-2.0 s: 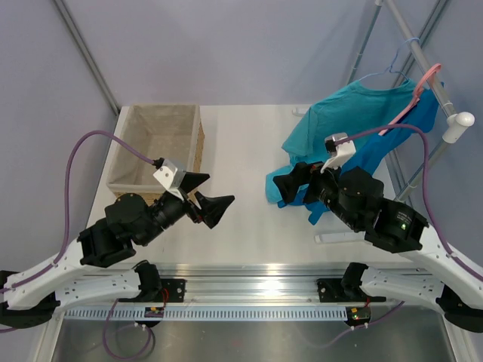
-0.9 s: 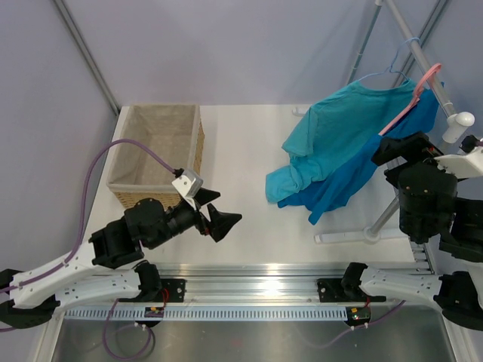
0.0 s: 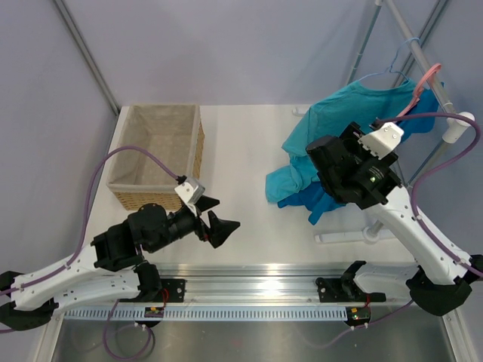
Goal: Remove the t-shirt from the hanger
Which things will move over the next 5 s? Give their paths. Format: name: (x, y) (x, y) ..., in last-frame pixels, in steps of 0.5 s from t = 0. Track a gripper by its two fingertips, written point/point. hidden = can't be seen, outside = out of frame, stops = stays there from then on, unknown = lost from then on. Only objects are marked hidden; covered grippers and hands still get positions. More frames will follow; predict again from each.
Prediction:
dark blue t-shirt: (361, 162) (359, 161) (355, 164) (353, 164) (350, 162) (343, 162) (338, 168) (327, 187) (326, 203) (339, 201) (367, 189)
pink plastic hanger: (408, 115) (406, 113) (404, 110) (400, 109) (392, 106) (378, 106) (362, 114) (343, 144) (336, 159) (370, 155) (404, 148)
turquoise t-shirt: (341, 134) (341, 134) (344, 140) (341, 142) (338, 142) (332, 145) (324, 148) (323, 146) (314, 148) (333, 153) (340, 151)
light blue wire hanger: (387, 75) (387, 75) (389, 77) (389, 77) (389, 77) (385, 77) (375, 77) (373, 78) (366, 77) (385, 80) (383, 77)
robot's left gripper: (219, 202)/(239, 223) (222, 205)/(241, 226) (224, 206)/(243, 227) (228, 206)/(246, 227) (229, 207)/(248, 227) (230, 209)/(248, 229) (234, 212)/(252, 233) (227, 204)/(244, 226) (219, 201)/(236, 223) stops
robot's right gripper: (355, 139)/(378, 156) (363, 143)/(368, 147) (374, 143)/(375, 145) (376, 142)/(378, 143) (367, 140)/(369, 141) (358, 142)/(360, 143) (349, 148)/(351, 149) (340, 182)/(342, 182) (337, 199)/(339, 199) (365, 191)/(367, 191) (399, 188)/(400, 189)

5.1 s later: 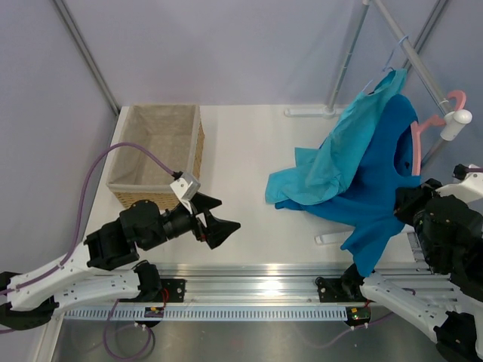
dark blue t-shirt: (371, 187) (358, 193) (342, 212) (319, 227) (286, 246) (269, 253) (253, 260) (248, 259) (246, 257) (230, 254) (208, 248)
pink plastic hanger: (410, 147) (379, 149) (344, 165) (312, 187) (265, 217) (256, 232) (252, 244) (246, 240) (242, 236) (223, 234) (192, 234)
turquoise t-shirt: (341, 151) (331, 135) (343, 133) (345, 134) (344, 140) (352, 144) (352, 140) stops
light blue wire hanger: (382, 77) (372, 73) (380, 75) (381, 74) (377, 73) (383, 74) stops
robot's left gripper: (222, 202)/(240, 224) (236, 205)/(253, 230) (243, 195)/(260, 220) (236, 195)/(251, 224) (240, 197)/(248, 234) (254, 196)/(257, 236) (258, 197)/(257, 239) (261, 210)/(259, 231) (263, 216)/(262, 218) (235, 210)/(235, 211) (211, 207)/(211, 209)
robot's right gripper: (399, 188)/(401, 189) (384, 196)/(386, 196) (366, 214)/(367, 214) (343, 239)/(344, 238) (319, 249)/(319, 248) (312, 258)/(312, 257) (314, 263)/(313, 261) (308, 258)/(308, 257) (304, 255)/(304, 253) (305, 247)/(311, 222) (296, 224)/(296, 224)

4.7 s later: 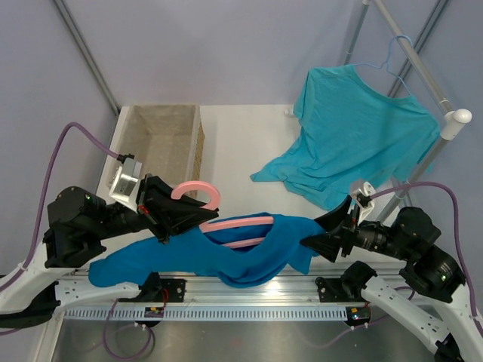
dark blue t-shirt: (211, 250) (205, 246) (205, 244) (220, 235) (231, 225) (233, 216) (233, 222) stops
pink plastic hanger: (204, 235) (182, 232) (188, 219) (220, 213) (245, 195) (253, 166) (243, 133) (220, 149) (202, 206) (201, 246) (208, 262)
robot's left gripper: (218, 209)/(218, 211) (187, 203)/(188, 204) (169, 192)/(169, 194) (210, 191)/(210, 192) (220, 175)/(220, 177) (220, 159)/(220, 160) (201, 142)/(202, 144) (184, 154)/(184, 156) (179, 199)/(180, 201) (191, 228)/(191, 230) (222, 243)/(223, 244)
robot's right gripper: (301, 239)/(306, 222) (298, 217)/(298, 217) (296, 207)/(296, 207) (288, 195)/(288, 195) (291, 173)/(291, 173) (284, 150)/(284, 150) (258, 176)/(258, 176) (262, 163)/(276, 162) (273, 170)/(294, 159) (291, 211)/(305, 187) (265, 227)/(265, 205)

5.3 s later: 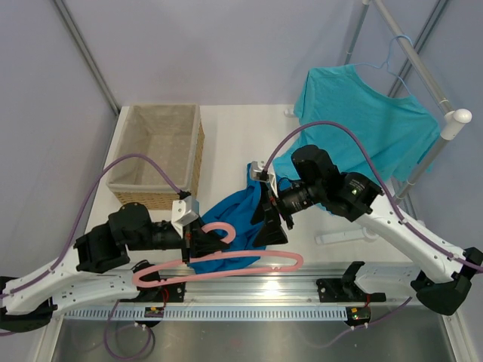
pink plastic hanger: (217, 262) (214, 259) (222, 253) (240, 227) (293, 181) (337, 153) (326, 135) (336, 121) (336, 129) (396, 142) (398, 123)
robot's left gripper: (230, 244)/(230, 245) (232, 240)/(232, 242) (237, 232)/(237, 234) (214, 197)/(227, 225) (175, 189)/(193, 206) (176, 194)/(196, 211) (174, 195)/(194, 212) (168, 197)/(188, 213) (168, 198)/(188, 213) (175, 203)/(195, 217) (183, 201)/(205, 215)
robot's right gripper: (253, 244)/(251, 222) (254, 253)/(253, 240) (259, 248)/(259, 248) (265, 232)/(265, 232) (306, 193)/(306, 193) (344, 165)/(344, 165) (328, 144)/(328, 144) (334, 132)/(334, 132) (336, 142)/(336, 142) (398, 161)/(398, 161) (392, 138)/(392, 138)

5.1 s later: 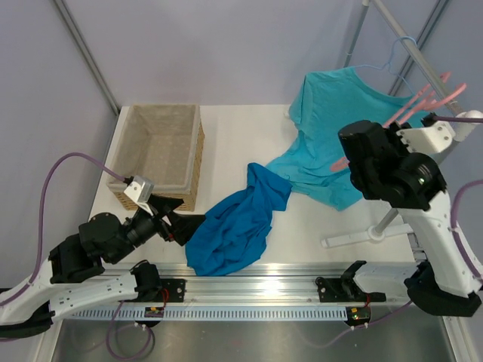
dark blue t-shirt: (235, 225) (235, 225) (235, 225) (235, 225) (235, 225) (235, 225) (235, 225) (238, 216) (241, 204) (203, 145) (153, 115)
pink plastic hanger: (397, 119) (390, 114) (398, 111) (400, 115) (411, 128) stops
robot's left gripper: (183, 200)/(205, 215) (181, 199)/(204, 215) (184, 196)/(206, 214) (184, 195)/(207, 213) (187, 195)/(211, 213) (222, 207)/(243, 229) (232, 217)/(250, 238) (237, 222)/(247, 232) (241, 188)/(242, 188) (173, 109)/(174, 110) (135, 70)/(137, 70)
robot's right gripper: (386, 135)/(386, 135) (371, 123)/(371, 123) (384, 125)/(384, 125) (378, 124)/(379, 126) (369, 128)/(394, 152) (340, 178)/(372, 185) (327, 194)/(356, 196) (329, 206)/(354, 204) (335, 214)/(359, 209) (332, 219)/(354, 211) (334, 223)/(355, 213)

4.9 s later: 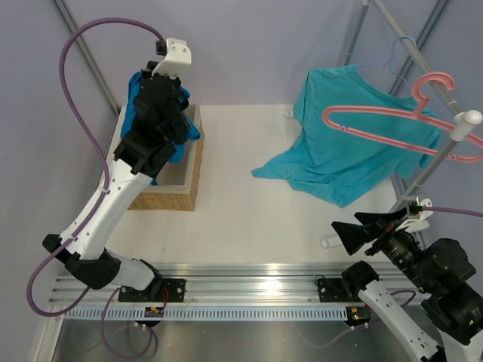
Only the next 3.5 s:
dark blue t-shirt: (155, 121) (156, 110) (176, 132) (176, 147) (165, 159) stops
robot's left gripper: (141, 79)/(142, 79) (121, 66)/(122, 66) (159, 95)/(160, 95) (145, 118)/(146, 118) (133, 131)/(157, 133) (168, 128)/(198, 132) (191, 176)/(215, 186) (193, 189)/(215, 199)
robot's right gripper: (334, 221)/(355, 212) (335, 226)/(356, 215) (336, 230)/(356, 217) (337, 231)/(356, 218) (336, 231)/(356, 218) (327, 216)/(349, 208) (303, 184)/(326, 182) (266, 194)/(291, 186)

